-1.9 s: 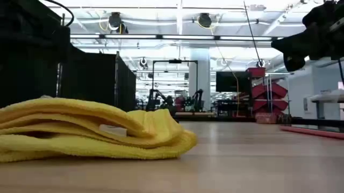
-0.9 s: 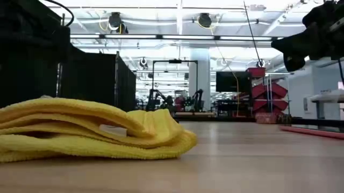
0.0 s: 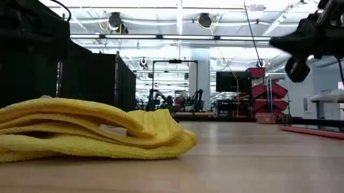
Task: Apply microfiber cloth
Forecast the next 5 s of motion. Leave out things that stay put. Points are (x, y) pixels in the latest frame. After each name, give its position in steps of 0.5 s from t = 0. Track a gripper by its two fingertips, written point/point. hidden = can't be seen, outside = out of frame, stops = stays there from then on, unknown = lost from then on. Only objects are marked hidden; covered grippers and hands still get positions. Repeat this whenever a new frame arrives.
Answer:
pink smartphone: (319, 132) (319, 132) (317, 132) (288, 130) (247, 128) (235, 128) (237, 127) (248, 124) (256, 118) (251, 70) (245, 20)
left gripper: (91, 53)/(87, 54) (94, 51)/(90, 53) (97, 54)/(93, 55) (106, 56)/(102, 57) (124, 58)/(121, 59) (165, 69)/(162, 71) (195, 98)/(193, 100) (215, 115)/(213, 117) (231, 119)/(227, 124) (213, 65)/(208, 69) (208, 16)/(204, 15)
right gripper: (269, 41)/(273, 44) (339, 86)/(289, 90) (322, 116)/(306, 116) (288, 126)/(284, 125) (250, 121)/(245, 120) (247, 114)/(240, 112) (263, 129)/(248, 117) (269, 124)/(237, 117) (256, 121)/(233, 116) (235, 71)/(237, 70) (231, 16)/(236, 19)

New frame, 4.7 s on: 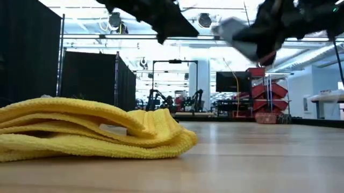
pink smartphone: (246, 40) (244, 6) (235, 5) (225, 3) (218, 3) (215, 5) (230, 14) (243, 23) (224, 15) (245, 16) (261, 27)
left gripper: (198, 34)/(195, 35) (214, 4)/(210, 1) (218, 5)/(215, 2) (223, 5)/(220, 3) (225, 8)/(223, 6) (224, 13)/(222, 12) (242, 26)/(238, 27) (257, 38)/(253, 40) (241, 19)/(237, 20) (268, 18)/(263, 20) (283, 39)/(278, 41)
right gripper: (233, 37)/(238, 39) (230, 3)/(234, 6) (226, 2)/(231, 4) (223, 1)/(227, 1) (220, 0)/(225, 0) outside outside outside outside outside outside

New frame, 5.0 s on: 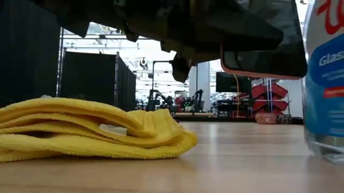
pink smartphone: (261, 27) (214, 4) hidden hidden hidden (191, 1) (189, 1) (188, 2) (192, 2) (210, 2) (239, 2)
glass cleaner spray bottle: (331, 78) (328, 79) (327, 79) (326, 79) (326, 79) (326, 79) (326, 79) (326, 79) (326, 80) (323, 80) (321, 80)
left gripper: (283, 39)/(278, 41) (228, 0)/(225, 0) outside outside outside outside outside outside outside outside (249, 0)/(246, 1)

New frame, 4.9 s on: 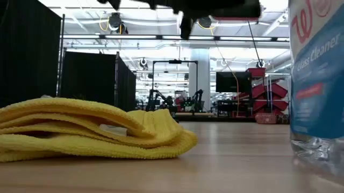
pink smartphone: (235, 3) (254, 2) (254, 2) (241, 2) (206, 2) (179, 1) (171, 1) (132, 10) (81, 5) (63, 4) (49, 3)
glass cleaner spray bottle: (321, 80) (320, 80) (318, 81) (319, 81) (322, 80) (319, 79) (307, 79) (251, 71) stops
yellow microfiber cloth: (91, 130) (91, 130) (91, 130) (91, 130) (91, 130) (91, 130) (91, 130) (91, 130) (91, 130) (110, 131) (125, 132)
left gripper: (245, 0)/(242, 2) (266, 0)/(262, 0) (267, 0)/(263, 0) (267, 0)/(263, 0) outside outside outside (132, 23)/(128, 21) (89, 11)/(91, 10) outside outside
right gripper: outside outside outside outside outside outside outside (315, 54)/(311, 51) (209, 29)/(218, 33) (161, 87)/(179, 84) (124, 133)/(148, 124)

